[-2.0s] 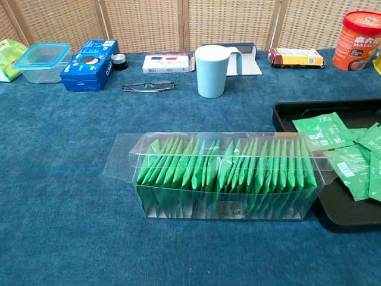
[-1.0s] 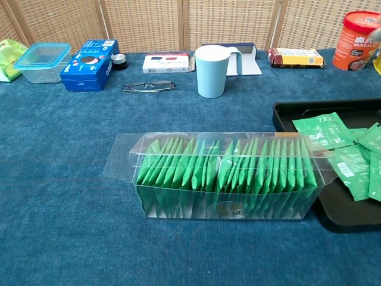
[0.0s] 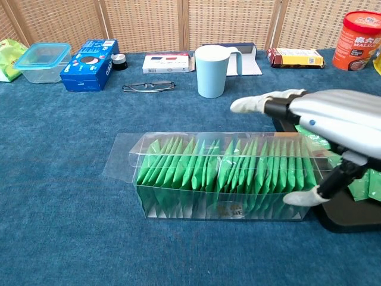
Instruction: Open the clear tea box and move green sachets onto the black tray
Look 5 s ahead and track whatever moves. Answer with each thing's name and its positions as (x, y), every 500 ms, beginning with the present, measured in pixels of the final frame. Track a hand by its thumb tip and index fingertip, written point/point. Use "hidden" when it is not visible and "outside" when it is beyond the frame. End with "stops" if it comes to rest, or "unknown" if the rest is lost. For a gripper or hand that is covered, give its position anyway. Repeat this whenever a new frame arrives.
clear plastic tea box: (227, 176) (225, 173) (227, 172) (226, 171) (225, 168) (224, 161) (224, 160) (229, 168) (232, 160) (226, 137) (226, 145)
green tea sachet: (224, 173) (223, 170) (224, 169) (224, 169) (224, 167) (224, 168) (225, 170) (231, 181) (231, 171) (223, 149) (223, 152)
green tea sachet: (259, 173) (258, 168) (259, 168) (259, 167) (258, 165) (258, 166) (259, 168) (266, 176) (266, 168) (256, 153) (254, 157)
five-fingered robot hand: (284, 200)/(232, 108) (270, 182)/(225, 114) (270, 174)/(224, 114) (265, 158)/(223, 103) (260, 137)/(221, 89) (255, 95)/(226, 74) (245, 89)/(236, 98) (240, 91)/(237, 102) (242, 86)/(239, 96) (252, 74)/(247, 80) (256, 87)/(235, 67)

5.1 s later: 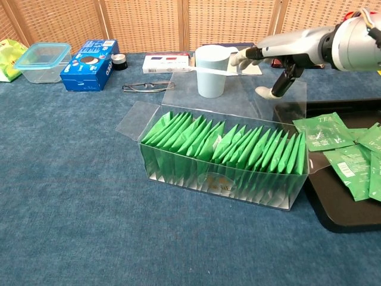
green tea sachet: (223, 153) (223, 153) (223, 153) (222, 153) (221, 153) (219, 154) (220, 155) (217, 154) (216, 148) (217, 141) (232, 117)
green tea sachet: (253, 159) (253, 159) (253, 159) (253, 159) (251, 159) (249, 158) (246, 158) (240, 157) (234, 157) (229, 160) (241, 145)
five-fingered robot hand: (257, 90)/(232, 63) (261, 94)/(232, 38) (267, 121)/(228, 84) (268, 146)/(225, 116) (264, 156)/(222, 131) (257, 158)/(220, 136) (253, 161)/(229, 141) (245, 161)/(227, 141) (238, 154)/(227, 136) (232, 146)/(232, 132) (248, 122)/(252, 105)

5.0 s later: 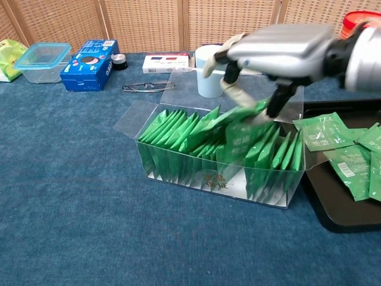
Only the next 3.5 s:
green tea sachet: (232, 117) (282, 68) (340, 42) (369, 21) (373, 73) (361, 156) stops
green tea sachet: (241, 145) (294, 99) (342, 62) (376, 45) (380, 100) (380, 191) stops
five-fingered robot hand: (248, 122)/(252, 105) (300, 86)/(305, 63) (356, 53)/(362, 35) (380, 36)/(380, 18) outside outside outside outside

